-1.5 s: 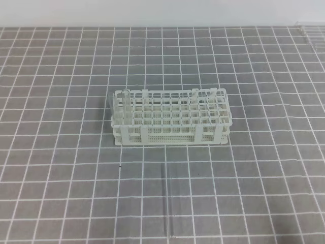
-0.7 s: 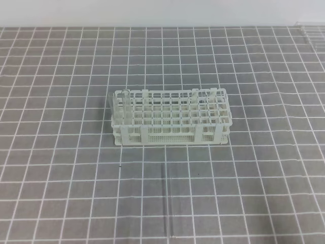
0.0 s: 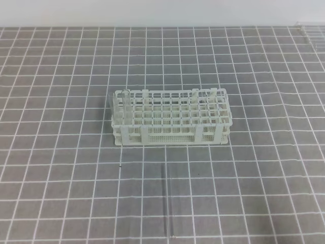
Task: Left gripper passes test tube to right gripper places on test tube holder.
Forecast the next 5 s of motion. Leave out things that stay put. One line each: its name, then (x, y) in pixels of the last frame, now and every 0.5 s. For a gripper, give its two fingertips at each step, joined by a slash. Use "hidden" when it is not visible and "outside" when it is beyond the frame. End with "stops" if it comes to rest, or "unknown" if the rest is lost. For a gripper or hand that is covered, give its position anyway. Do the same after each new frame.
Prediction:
clear glass test tube: (168, 200) (168, 200) (168, 200) (168, 200) (168, 200) (168, 200) (168, 200) (168, 200) (168, 200) (168, 200) (181, 179)
left gripper: outside outside (67, 182)/(66, 192) (147, 190)/(146, 199) (190, 196)/(183, 207) (187, 230)/(159, 220) (201, 232)/(173, 222) (190, 227)/(162, 217) (182, 234)/(159, 225) (173, 234)/(161, 228) (176, 208)/(167, 205)
right gripper: outside outside (308, 182)/(310, 171) (304, 189)/(306, 177) (303, 191)/(305, 179) (304, 188)/(306, 176) (304, 187)/(306, 175) (304, 187)/(306, 176) (304, 188)/(306, 176) (303, 189)/(305, 177) (301, 189)/(303, 177)

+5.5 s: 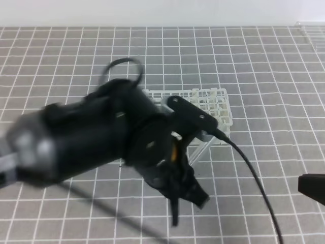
clear glass test tube: (193, 159) (144, 155) (136, 138) (151, 144) (163, 149) (160, 149) (158, 149) (158, 149) (161, 151) (162, 150) (166, 147)
left gripper: (180, 182)/(173, 183) (133, 185)/(142, 191) (138, 168)/(149, 174) (152, 171)/(162, 179) (162, 174)/(173, 182) (162, 173)/(172, 181) (162, 171)/(172, 179) (163, 171)/(173, 179) (165, 174)/(175, 182) (162, 173)/(176, 182) (156, 169)/(178, 180)
right gripper: (299, 189)/(301, 176) (277, 179)/(279, 166) (198, 145)/(199, 135) (188, 138)/(206, 123) (178, 131)/(209, 113) (167, 130)/(198, 110) (155, 129)/(188, 107) (144, 127)/(177, 104) (133, 126)/(165, 105) (133, 126)/(161, 108) (138, 120)/(158, 106)

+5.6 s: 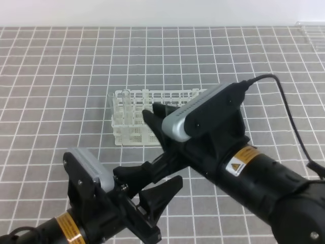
clear glass test tube: (171, 143) (213, 147) (228, 151) (225, 157) (225, 157) (221, 161) (202, 128) (163, 90) (144, 92) (140, 94) (138, 95)
left gripper: (148, 165)/(181, 178) (100, 176)/(127, 179) (65, 201)/(89, 198) (38, 236)/(61, 230) (37, 242)/(60, 236) stops
right gripper: (144, 112)/(154, 105) (186, 113)/(196, 106) (199, 117)/(210, 110) (194, 123)/(205, 116) (194, 123)/(205, 116) (189, 130)/(199, 122) (172, 92)/(183, 85) (138, 52)/(148, 47) (121, 57)/(131, 52) (118, 61)/(127, 56) (117, 63)/(126, 58)

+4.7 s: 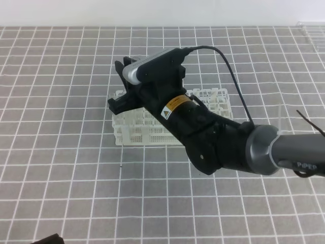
clear glass test tube: (138, 95) (139, 95) (139, 95) (140, 96) (140, 99) (141, 100) (137, 111) (137, 114) stops
right gripper: (116, 63)/(125, 58) (117, 63)/(126, 58) (119, 63)/(127, 59) (120, 64)/(128, 59) (121, 67)/(129, 63) (121, 68)/(129, 64) (118, 70)/(132, 63) (114, 67)/(134, 57) (213, 103)/(224, 89) outside outside

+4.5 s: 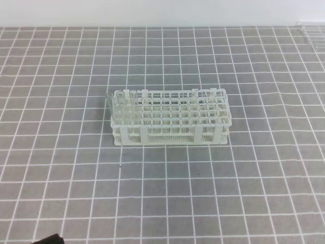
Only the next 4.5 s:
left gripper: (37, 243)/(59, 237) (37, 243)/(59, 237) (37, 243)/(59, 237) (36, 241)/(58, 236) (35, 239)/(57, 233) (35, 236)/(55, 231) outside outside outside outside

